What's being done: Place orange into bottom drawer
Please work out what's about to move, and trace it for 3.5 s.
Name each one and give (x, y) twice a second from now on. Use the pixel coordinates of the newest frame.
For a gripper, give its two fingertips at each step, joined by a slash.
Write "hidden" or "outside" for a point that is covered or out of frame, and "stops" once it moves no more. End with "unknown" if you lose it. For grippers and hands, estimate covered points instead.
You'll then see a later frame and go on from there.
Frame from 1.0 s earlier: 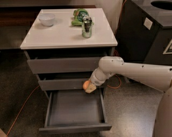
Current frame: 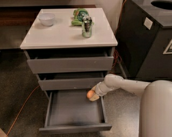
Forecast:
orange: (91, 94) (91, 97) (90, 99) (86, 104) (83, 107) (82, 109) (81, 111) (81, 112)
robot gripper: (90, 100)/(91, 90) (90, 102)/(90, 93) (89, 104)/(89, 94) (86, 109)/(86, 100) (83, 112)/(83, 103) (81, 114)/(81, 105) (81, 115)/(81, 107) (81, 117)/(81, 107)

